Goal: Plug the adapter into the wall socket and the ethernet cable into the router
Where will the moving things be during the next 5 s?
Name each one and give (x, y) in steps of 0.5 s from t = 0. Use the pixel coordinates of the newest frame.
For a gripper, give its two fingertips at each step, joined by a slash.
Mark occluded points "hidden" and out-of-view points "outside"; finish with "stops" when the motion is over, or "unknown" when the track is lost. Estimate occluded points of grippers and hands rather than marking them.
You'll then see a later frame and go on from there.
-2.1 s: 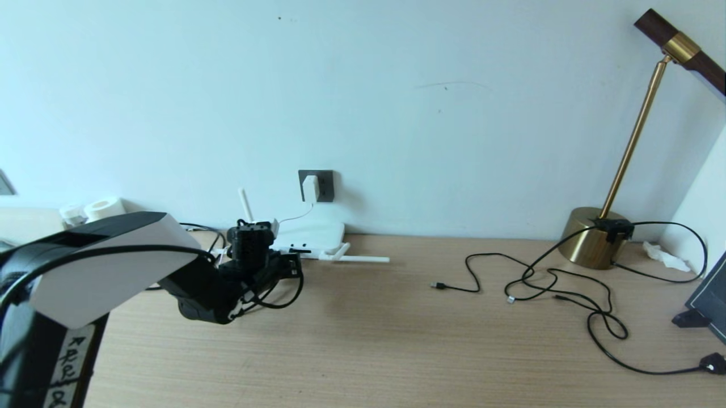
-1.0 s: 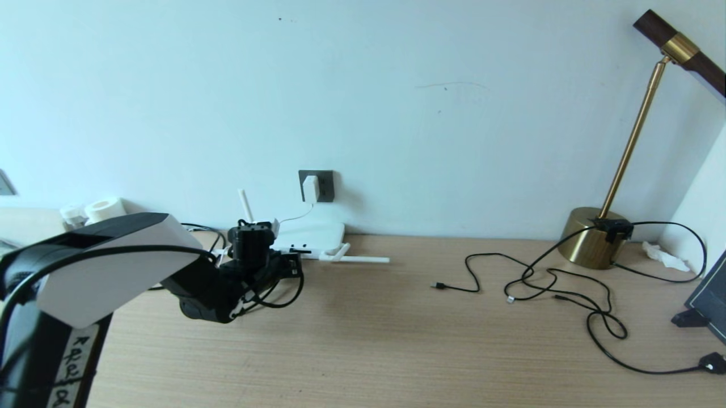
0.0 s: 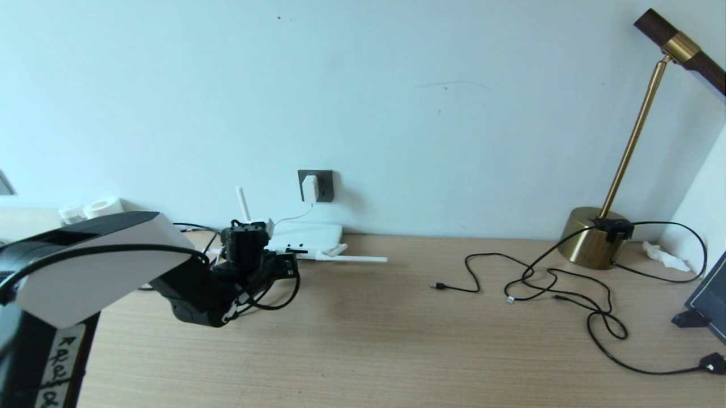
robot's left gripper: (289, 252)/(292, 252) (287, 254)/(290, 254) (286, 255)/(289, 255) (284, 257)/(294, 257) (278, 261)/(307, 262) (274, 266)/(311, 267) (277, 269)/(306, 273) (228, 250)/(230, 250) outside outside outside

